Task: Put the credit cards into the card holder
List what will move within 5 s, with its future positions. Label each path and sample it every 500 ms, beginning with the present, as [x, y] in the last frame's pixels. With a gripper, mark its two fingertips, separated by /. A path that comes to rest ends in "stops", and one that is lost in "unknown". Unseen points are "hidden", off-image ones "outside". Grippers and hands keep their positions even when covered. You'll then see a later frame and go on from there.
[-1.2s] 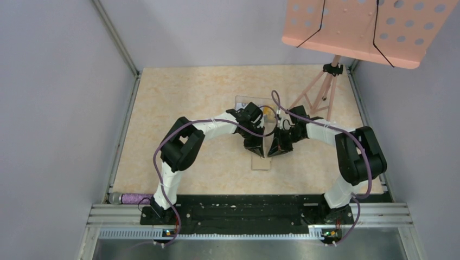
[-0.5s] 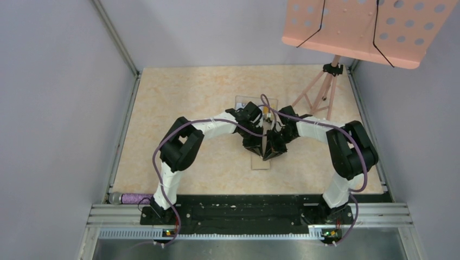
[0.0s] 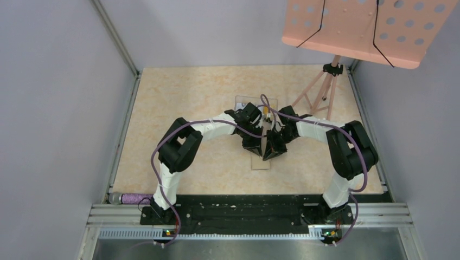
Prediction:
robot's left gripper: [261, 155]/[261, 155] [260, 155]/[260, 155] [261, 155]/[261, 155] [261, 156]/[261, 156] [257, 153]/[261, 153] [228, 128]/[244, 125] [178, 130]/[193, 121] [159, 138]/[178, 133] [155, 129]/[174, 126] stops
robot's right gripper: [264, 159]/[264, 159] [263, 155]/[263, 155] [264, 155]/[264, 155] [264, 156]/[264, 156] [264, 155]/[265, 155] [259, 127]/[274, 129] [288, 123]/[305, 129] [304, 133]/[323, 136] [304, 124]/[324, 126] [313, 121]/[332, 125] [308, 124]/[328, 125]

